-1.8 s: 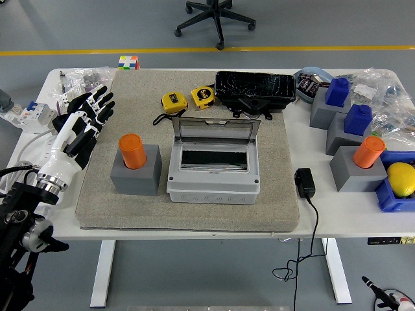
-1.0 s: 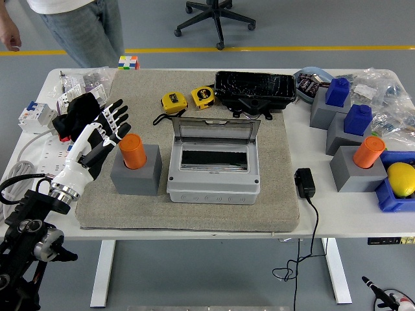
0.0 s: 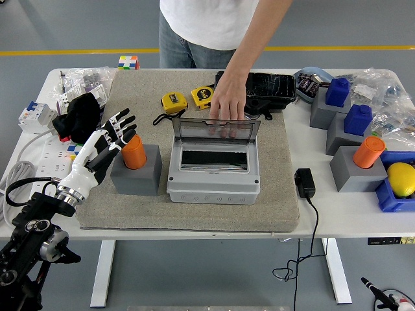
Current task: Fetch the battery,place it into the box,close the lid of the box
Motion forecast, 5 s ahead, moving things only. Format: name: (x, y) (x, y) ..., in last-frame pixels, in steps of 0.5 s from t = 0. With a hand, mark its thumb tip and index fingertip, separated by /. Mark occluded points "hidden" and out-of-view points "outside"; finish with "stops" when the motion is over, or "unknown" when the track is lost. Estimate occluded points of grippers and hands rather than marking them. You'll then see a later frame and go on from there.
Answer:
left robot hand: (134, 132)/(128, 110) (143, 138)/(131, 112) (150, 144)/(135, 113) (154, 144)/(140, 115) (157, 144)/(142, 114) (159, 146)/(145, 115) (161, 149)/(147, 119) (161, 149)/(148, 123) (164, 148)/(151, 130) (165, 149)/(152, 133) (165, 149)/(151, 137)
human hand on the left: outside outside (157, 37)/(156, 41) (156, 39)/(155, 44) (155, 46)/(153, 51) (154, 50)/(152, 54) stops

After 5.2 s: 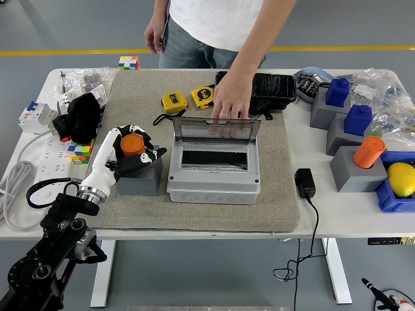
orange cylindrical battery: (134, 151) (134, 152) (134, 151) (134, 151) (135, 149) (134, 133) (148, 127) (187, 162) (206, 169) (208, 157) (211, 154)
left robot hand: (165, 150)/(150, 139) (167, 150)/(149, 141) (165, 147)/(148, 141) (165, 145)/(150, 141) (166, 141)/(151, 137) (167, 128)/(152, 123) (180, 133)/(168, 126) (210, 175)/(205, 167) (225, 186)/(223, 178) (231, 175)/(228, 163) (238, 173)/(235, 154)

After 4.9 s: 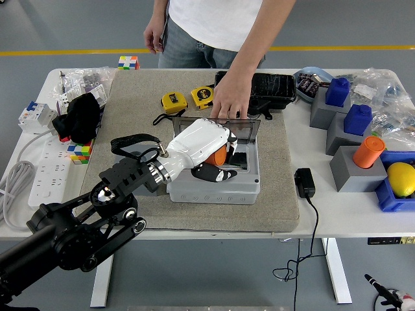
orange cylindrical battery: (209, 154) (217, 155) (214, 150) (215, 150) (215, 152) (216, 154) (216, 155) (217, 155) (220, 155) (230, 165) (230, 165)
left robot hand: (236, 173)/(233, 154) (246, 173)/(243, 154) (246, 167)/(235, 154) (250, 171)/(236, 154) (250, 176)/(235, 157) (242, 172)/(235, 158) (243, 172)/(237, 157) (243, 172)/(237, 157) (243, 171)/(244, 150) (246, 174)/(256, 141) (268, 166)/(275, 119)

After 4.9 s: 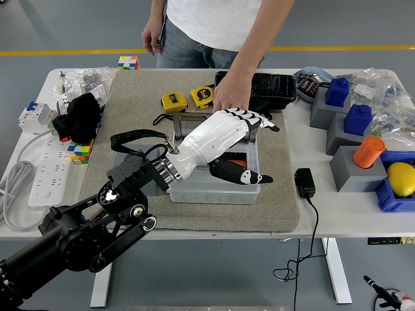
tinted transparent box lid: (216, 128) (216, 128) (216, 128) (216, 128) (216, 130) (213, 142) (212, 155) stops
left robot hand: (272, 179)/(278, 130) (253, 113)/(263, 78) (234, 110)/(224, 71) (225, 116)/(205, 89) (222, 131)/(202, 115) (214, 158)/(193, 143) (217, 174)/(200, 148) (208, 134)/(206, 114) (157, 82)/(176, 70) (55, 35)/(93, 30) (11, 28)/(41, 24)
human hand on the left: (155, 49)/(153, 54) (154, 50)/(152, 55) (154, 50)/(152, 55) (154, 50)/(152, 55) (154, 50)/(152, 55) (154, 51)/(152, 55) (145, 40)/(141, 44) outside outside outside outside
human hand on the right: (217, 121)/(211, 133) (217, 121)/(211, 133) (217, 121)/(211, 133) (217, 121)/(211, 133) (217, 121)/(211, 133) (215, 121)/(208, 133) (215, 121)/(209, 132) (88, 81)/(79, 89) (11, 58)/(1, 64) outside outside

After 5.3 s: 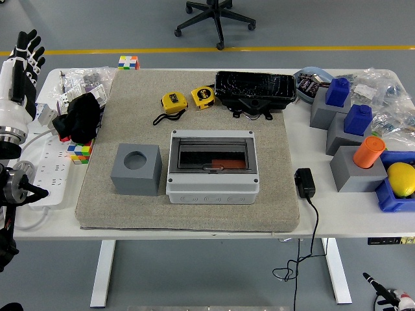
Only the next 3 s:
left robot hand: (23, 33)/(34, 31) (60, 54)/(57, 47) (70, 66)/(79, 64) (71, 69)/(87, 71) (74, 72)/(89, 73) (67, 67)/(83, 68) (55, 60)/(73, 59)

